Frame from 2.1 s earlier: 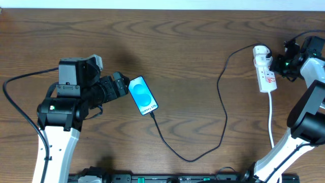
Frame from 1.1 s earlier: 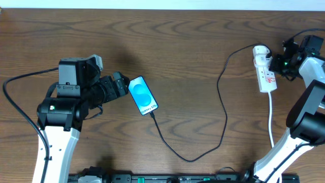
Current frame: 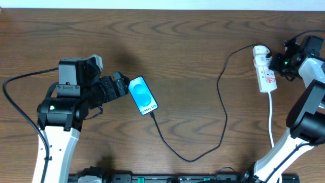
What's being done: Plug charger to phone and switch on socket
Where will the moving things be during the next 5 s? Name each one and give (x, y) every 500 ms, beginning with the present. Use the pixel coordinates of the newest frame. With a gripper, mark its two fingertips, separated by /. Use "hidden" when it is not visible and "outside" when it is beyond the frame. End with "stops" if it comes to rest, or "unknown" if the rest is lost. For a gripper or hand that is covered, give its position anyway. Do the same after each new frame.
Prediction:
robot's right gripper: (271, 63)/(271, 63) (271, 64)/(271, 64) (259, 67)/(259, 67) (282, 55)/(282, 55) (306, 47)/(306, 47) (293, 56)/(293, 56) (283, 58)/(283, 58) (276, 63)/(276, 63) (276, 63)/(276, 63) (274, 65)/(274, 65) (274, 65)/(274, 65)

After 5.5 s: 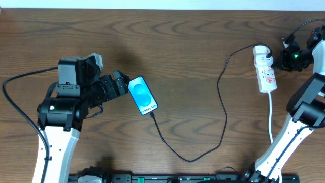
robot's right gripper: (274, 66)/(274, 66) (273, 65)/(273, 65) (272, 65)/(272, 65) (272, 67)/(272, 67) (272, 67)/(272, 67) (272, 65)/(272, 65) (271, 65)/(271, 65) (271, 65)/(271, 65) (270, 67)/(270, 67) (256, 69)/(256, 69) (270, 62)/(270, 62)

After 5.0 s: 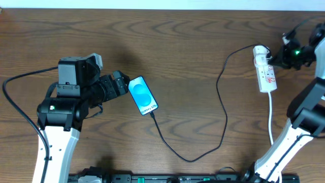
robot's right gripper: (270, 62)/(270, 62) (280, 59)/(280, 59) (276, 64)/(276, 64) (276, 63)/(276, 63) (276, 63)/(276, 63) (273, 65)/(273, 65) stops

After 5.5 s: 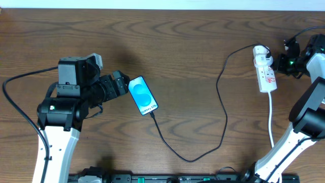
robot's right gripper: (272, 64)/(272, 64) (271, 64)/(271, 64) (271, 66)/(271, 66) (271, 66)/(271, 66) (271, 66)/(271, 66) (271, 66)/(271, 66) (272, 65)/(272, 65) (273, 56)/(273, 56) (281, 60)/(281, 60) (282, 61)/(282, 61) (278, 64)/(278, 64)

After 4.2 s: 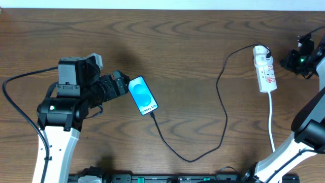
robot's right gripper: (283, 61)/(283, 61) (280, 63)/(280, 63) (278, 63)/(278, 63) (276, 62)/(276, 62) (274, 64)/(274, 64) stops

